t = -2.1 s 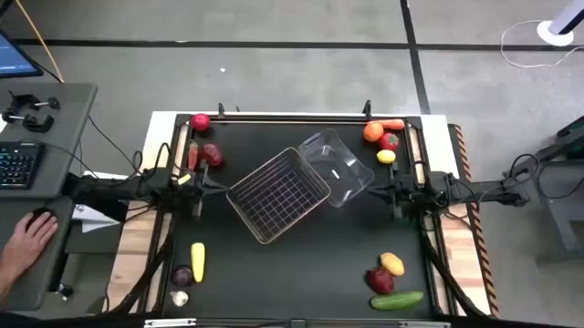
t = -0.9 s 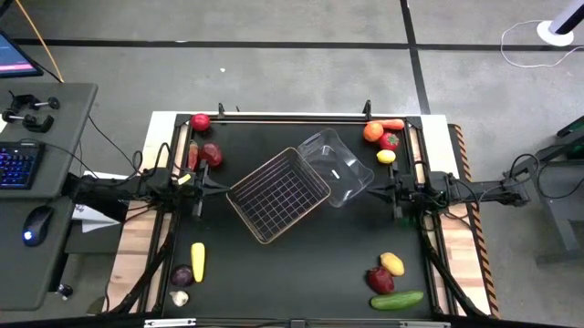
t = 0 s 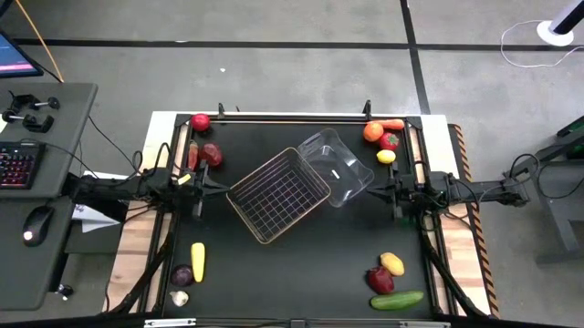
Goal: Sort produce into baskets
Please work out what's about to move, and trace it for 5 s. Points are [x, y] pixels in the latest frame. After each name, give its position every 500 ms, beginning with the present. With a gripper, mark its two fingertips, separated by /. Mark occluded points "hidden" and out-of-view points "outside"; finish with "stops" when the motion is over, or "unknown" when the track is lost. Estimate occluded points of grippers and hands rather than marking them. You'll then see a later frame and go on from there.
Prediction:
left gripper: [229, 189]/[229, 190] [229, 189]/[229, 190] [229, 189]/[229, 190] [206, 155]/[208, 158] [243, 135]/[243, 141] [227, 132]/[228, 151] [211, 139]/[219, 158] [207, 141]/[220, 159] [202, 144]/[217, 160] [200, 146]/[221, 157] [198, 148]/[222, 159]

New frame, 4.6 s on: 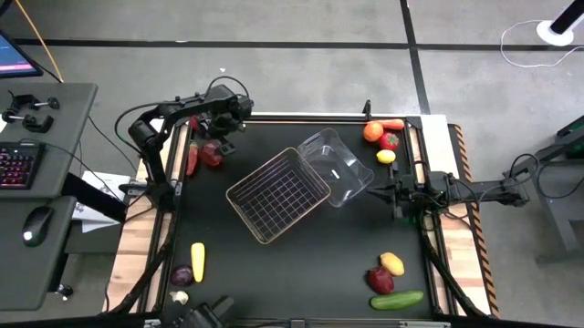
dark red apple: [211, 154] [211, 154] [214, 152] [216, 148] [214, 149] [212, 149] [210, 149] [221, 143] [251, 138] [268, 165] [283, 190]
left gripper: [200, 147]/[222, 157] [198, 149]/[222, 160] [196, 151]/[222, 163] [197, 145]/[220, 159] [200, 141]/[221, 155] [200, 142]/[223, 155] [200, 142]/[223, 156] [211, 137]/[232, 149] [244, 134]/[256, 145] [266, 160]/[266, 174] [284, 181]/[272, 199]

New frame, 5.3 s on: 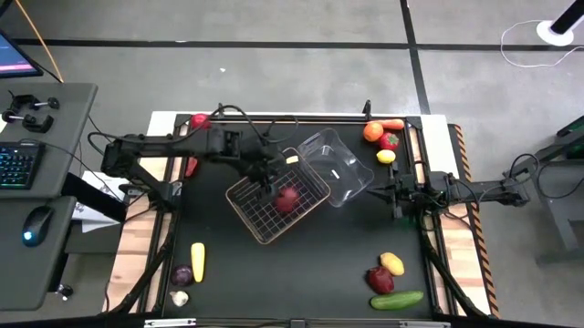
dark red apple: [287, 200] [301, 199] stops
watermelon slice: [193, 159] [193, 159] [193, 159] [193, 159] [193, 159] [192, 161] [193, 173] [193, 175] [193, 176] [219, 169] [262, 159]
left gripper: [287, 180]/[271, 201] [271, 180]/[257, 201] [236, 170]/[231, 187] [195, 149]/[214, 164] [192, 147]/[212, 159] [188, 152]/[212, 161] [189, 158]/[216, 167] [185, 162]/[210, 169] [186, 167]/[202, 171] [215, 165]/[222, 169] [261, 158]/[262, 163]

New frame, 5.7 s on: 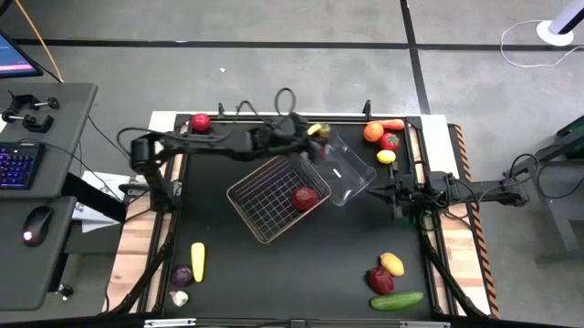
watermelon slice: [323, 144] [335, 164] [348, 183] stops
yellow corn cob: [198, 261] [198, 261] [198, 261] [198, 261] [198, 261] [198, 261] [198, 261] [201, 263] [220, 237] [243, 205] [263, 188]
left gripper: [325, 149]/[318, 155] [318, 159]/[308, 171] [312, 169]/[297, 188] [274, 167]/[272, 185] [245, 191]/[241, 207] [210, 249]/[193, 249] [209, 264]/[188, 265] [209, 266]/[193, 262] [227, 240]/[214, 235] [250, 207]/[238, 204] [269, 191]/[257, 187]
right gripper: [367, 191]/[367, 190] [367, 191]/[367, 190] [367, 191]/[367, 190] [367, 191]/[367, 190] [367, 189]/[367, 187] [374, 175]/[374, 173] [373, 173]/[374, 170] [371, 175]/[372, 172] [379, 169]/[380, 166] [390, 162]/[391, 159] [388, 154]/[389, 151]

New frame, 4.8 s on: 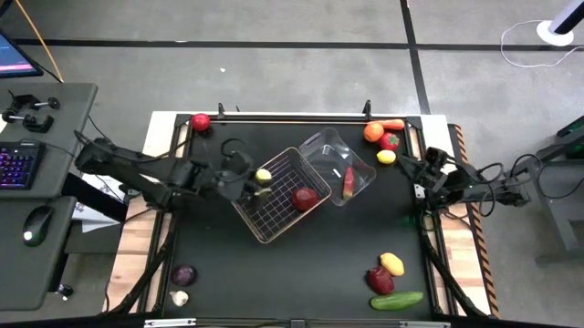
yellow corn cob: [257, 185] [272, 191] [277, 196] [272, 200] [272, 208] [273, 216] stops
yellow lemon: [386, 157] [386, 157] [386, 157] [386, 157] [386, 157] [386, 157] [384, 162] [381, 174] stops
left gripper: [264, 188]/[252, 185] [277, 196]/[266, 190] [281, 201]/[270, 192] [279, 204]/[264, 194] [279, 207]/[260, 198] [278, 208]/[260, 200] [277, 209]/[260, 200] [275, 212]/[257, 203] stops
right gripper: [396, 158]/[397, 155] [376, 148]/[377, 145] [372, 147]/[374, 139] [368, 158]/[369, 148] [375, 164]/[371, 150] [390, 164]/[376, 151] [396, 164]/[377, 152] [399, 169]/[377, 156] [398, 171]/[378, 157] [394, 175]/[376, 164] [392, 177]/[373, 168]

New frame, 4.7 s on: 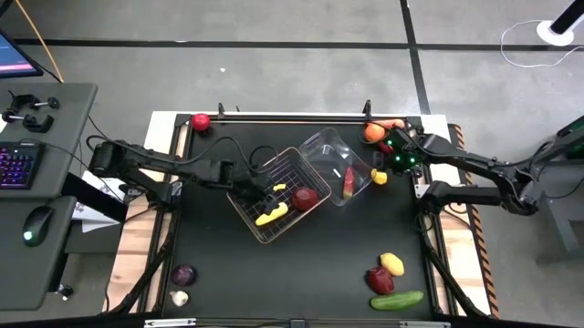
yellow lemon: [379, 176] [379, 176] [379, 175] [380, 178] [381, 181] [381, 181] [383, 182] [390, 185] [365, 182] [340, 178] [316, 175]
left gripper: [272, 211]/[255, 201] [272, 211]/[255, 201] [272, 211]/[255, 201] [272, 211]/[255, 201] [272, 211]/[255, 201] [272, 211]/[255, 201] [272, 211]/[255, 201] [272, 211]/[255, 201] [268, 191]/[256, 189] [265, 171]/[258, 176] [261, 150]/[260, 164]
right gripper: [392, 177]/[374, 167] [392, 177]/[373, 169] [391, 176]/[371, 169] [391, 176]/[370, 168] [391, 176]/[370, 167] [398, 177]/[379, 167] [398, 185]/[379, 176] [399, 186]/[382, 179] [372, 186]/[360, 175] [345, 186]/[337, 171] [318, 186]/[315, 167]

